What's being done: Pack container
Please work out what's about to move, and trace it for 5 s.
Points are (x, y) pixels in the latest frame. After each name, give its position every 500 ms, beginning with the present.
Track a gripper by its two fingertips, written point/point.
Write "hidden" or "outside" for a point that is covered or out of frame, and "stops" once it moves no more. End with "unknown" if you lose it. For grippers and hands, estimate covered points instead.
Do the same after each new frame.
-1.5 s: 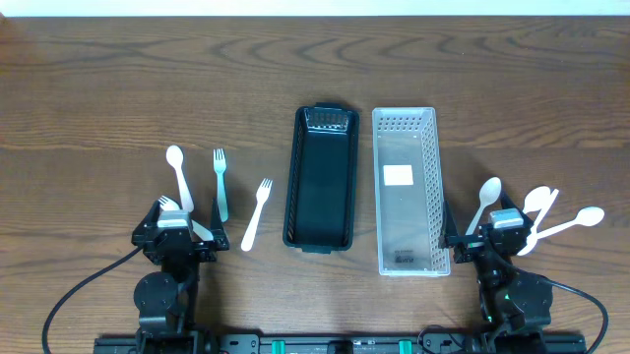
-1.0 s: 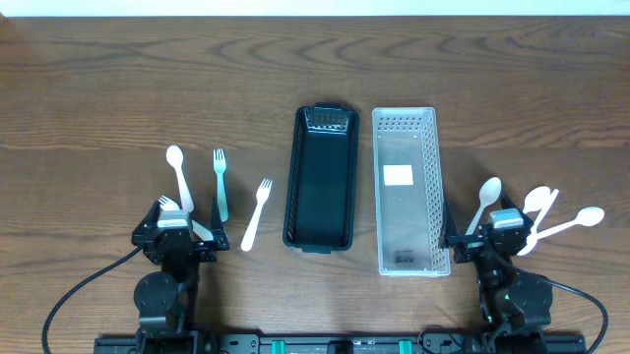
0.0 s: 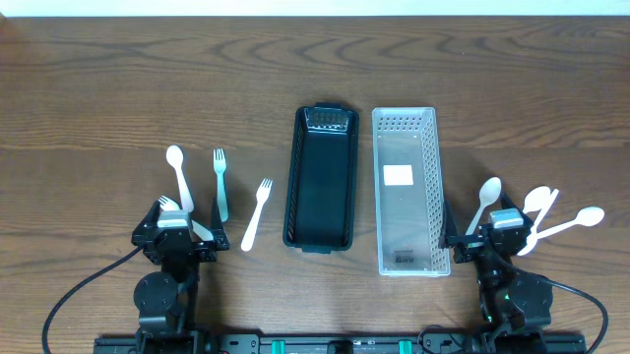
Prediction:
clear perforated basket: (409, 192) (409, 192) (409, 192) (409, 192) (409, 192) (409, 192) (408, 192) (405, 192) (402, 192) (399, 192) (397, 192)
robot's left gripper: (159, 202)/(213, 200) (159, 202)/(213, 200) (170, 212)/(222, 211) (164, 183)/(218, 178) (207, 176)/(226, 175) (249, 188)/(250, 188) (267, 196)/(268, 196) (274, 198)/(275, 198) (285, 205)/(286, 205) (294, 210)/(295, 210) (286, 206)/(286, 206)
robot's right gripper: (446, 202)/(500, 195) (446, 202)/(500, 195) (444, 203)/(496, 197) (447, 179)/(500, 177) (462, 188)/(483, 192) (468, 195)/(477, 197) (453, 202)/(463, 204) (436, 193)/(446, 195) (431, 190)/(442, 191) (429, 185)/(440, 186) (430, 182)/(447, 183)

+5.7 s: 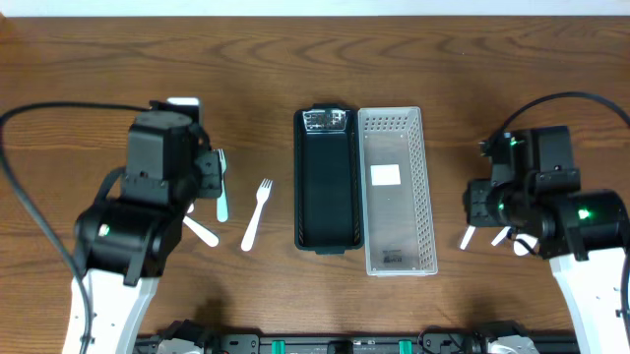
clear perforated basket: (396, 192) (396, 192) (396, 192) (396, 187) (396, 180) (396, 174) stops
robot's left gripper: (189, 149)/(205, 149) (188, 156)/(204, 156) (188, 156)/(205, 156) (190, 156)/(206, 156) (190, 156)/(206, 156) (190, 156)/(206, 156) (189, 157)/(207, 157) (189, 161)/(206, 161) (181, 162)/(214, 162) (174, 162)/(220, 162) (174, 162)/(220, 162)
robot's right gripper: (466, 196)/(484, 197) (419, 158)/(420, 158) (388, 150)/(388, 150) (387, 124)/(387, 124) (392, 106)/(392, 106) (399, 93)/(399, 93) (404, 118)/(423, 115) (475, 167)/(520, 193) (457, 186)/(497, 211) (454, 188)/(492, 212) (464, 196)/(480, 206)

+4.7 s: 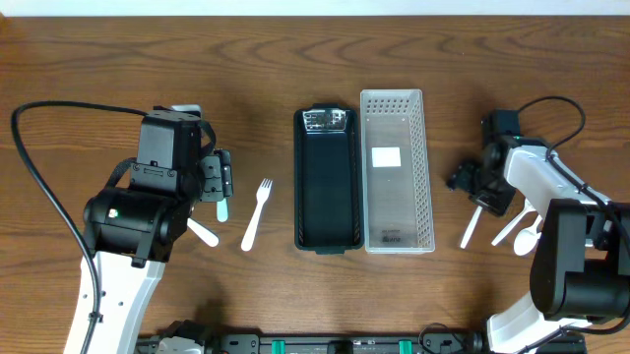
white plastic spoon: (480, 210) (472, 206) (471, 203) (432, 161) (403, 143) (393, 159) (384, 172) stops
white plastic spoon: (524, 213) (524, 213) (524, 213) (524, 213) (524, 213) (524, 213) (524, 213) (524, 213) (524, 213) (517, 211) (502, 201)
robot's right gripper: (459, 191)/(486, 207) (468, 199)/(477, 204) (472, 201)/(473, 201) (455, 128)/(456, 128) (400, 158)/(401, 158) (389, 163)/(408, 163) (461, 116)/(501, 129) (506, 183)/(536, 208) (492, 199)/(520, 223) (493, 197)/(520, 219) (504, 207)/(510, 212)

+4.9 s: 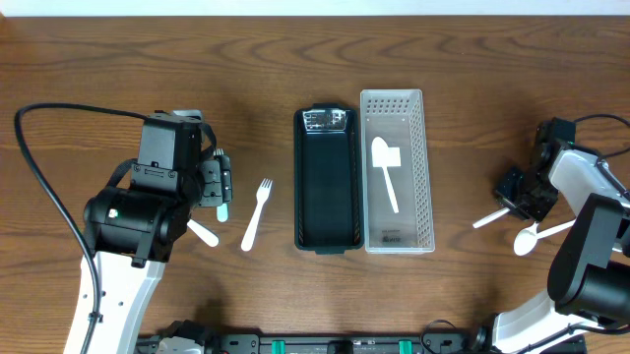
white plastic spoon: (510, 208) (472, 173) (435, 138) (411, 154) (399, 171) stops
white plastic spoon: (535, 224) (535, 224) (535, 224) (535, 224) (535, 224) (535, 224) (535, 224) (535, 224) (532, 222) (525, 218) (492, 172)
robot's right gripper: (503, 206)/(511, 212) (507, 209)/(507, 210) (450, 136)/(450, 136) (403, 164)/(403, 164) (398, 150)/(417, 151) (525, 137)/(569, 162) (523, 199)/(553, 228) (517, 199)/(546, 227) (521, 206)/(538, 222) (529, 215)/(530, 215) (507, 188)/(508, 188)

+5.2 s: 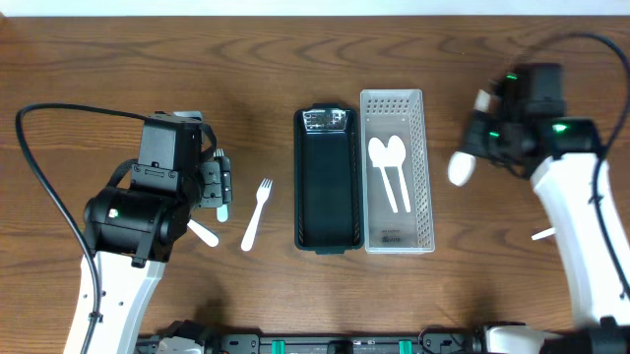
white plastic spoon: (470, 142) (387, 159) (383, 175) (382, 181) stops
white plastic spoon: (571, 223) (571, 223) (571, 223) (571, 223) (571, 223) (571, 223) (571, 223) (571, 223) (571, 222) (534, 155) (406, 137)
robot's right gripper: (470, 137)/(471, 137) (387, 155)/(388, 155) (388, 147)/(407, 147) (563, 131)/(600, 166) (571, 196)/(594, 237) (568, 195)/(590, 234) (562, 201)/(583, 239) (570, 216)/(578, 230) (571, 221)/(571, 222) (535, 151)/(535, 151) (407, 133)/(407, 133)

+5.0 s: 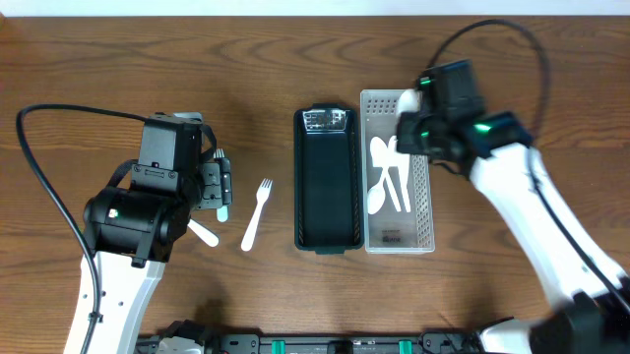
white plastic spoon: (406, 137) (397, 175) (407, 183) stops
white plastic fork: (257, 214) (257, 214) (257, 214) (257, 214) (257, 214) (257, 214) (257, 214) (255, 208) (250, 192) (268, 188) (301, 190)
robot's left gripper: (173, 172)/(220, 171) (173, 172)/(220, 172) (193, 171)/(237, 176) (222, 167)/(259, 173) (239, 181)/(272, 192) (248, 187)/(280, 199) (258, 192)/(277, 199) (262, 195)/(272, 199) (255, 195)/(263, 198) (288, 132)/(299, 134) (318, 163)/(328, 165)
robot's right gripper: (407, 133)/(407, 133) (387, 154)/(404, 153) (437, 124)/(483, 129) (462, 179)/(516, 200) (460, 186)/(513, 207) (460, 186)/(513, 206) (460, 187)/(513, 207) (460, 187)/(513, 207) (460, 187)/(513, 207) (458, 180)/(511, 198) (458, 180)/(511, 198)

